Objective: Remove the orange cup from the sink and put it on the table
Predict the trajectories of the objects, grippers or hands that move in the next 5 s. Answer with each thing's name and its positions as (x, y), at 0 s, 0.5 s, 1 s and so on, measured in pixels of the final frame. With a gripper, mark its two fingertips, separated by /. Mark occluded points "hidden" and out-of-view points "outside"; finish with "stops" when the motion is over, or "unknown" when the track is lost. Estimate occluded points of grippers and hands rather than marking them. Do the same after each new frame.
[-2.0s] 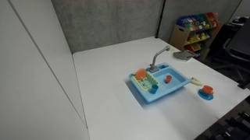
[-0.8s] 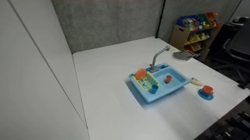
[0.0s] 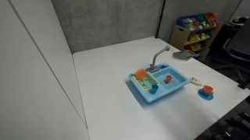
gripper: outside outside (241, 50)/(227, 55) (224, 51)/(210, 54) (210, 51)/(195, 53) (207, 52)/(193, 55) (204, 53)/(190, 55) (195, 55)/(181, 57) (185, 58)/(173, 59) (181, 61)/(169, 63) (179, 63)/(168, 66)

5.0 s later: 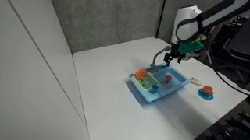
small orange cup: (168, 79) (168, 79) (168, 79) (168, 79) (168, 79) (168, 79) (168, 79) (169, 78) (171, 75) (172, 71) (180, 68)
gripper: (179, 63)/(168, 66) (177, 65)/(168, 68) (177, 66)/(168, 69) (175, 68)/(167, 72) (172, 71)/(164, 74) (172, 73)/(164, 77) (172, 76)/(164, 79) (170, 78)/(166, 80) (171, 75)/(168, 77) (174, 69)/(170, 71) (182, 67)/(178, 68)

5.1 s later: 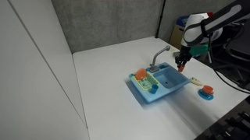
small orange cup: (181, 68) (189, 67) (189, 67) (189, 68) (191, 67) (192, 68) (192, 69) (191, 70) (189, 71) stops
gripper: (183, 67)/(179, 68) (191, 66)/(187, 67) (192, 66)/(187, 66) (192, 67)/(187, 67) (194, 66)/(189, 66) (195, 68)/(190, 67) (195, 69)/(190, 68) (194, 70)/(189, 69) (192, 71)/(187, 70) (190, 72)/(186, 71) (192, 72)/(184, 70)

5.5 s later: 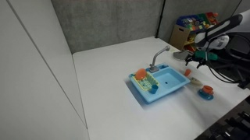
gripper: (197, 68)/(186, 66) (197, 65)/(186, 64) (200, 65)/(188, 66) (205, 63)/(194, 66) (208, 57)/(198, 60) (212, 51)/(202, 54) (213, 52)/(202, 55) (212, 47)/(201, 51) (218, 41)/(207, 44) (234, 36)/(223, 39) outside/(240, 31)

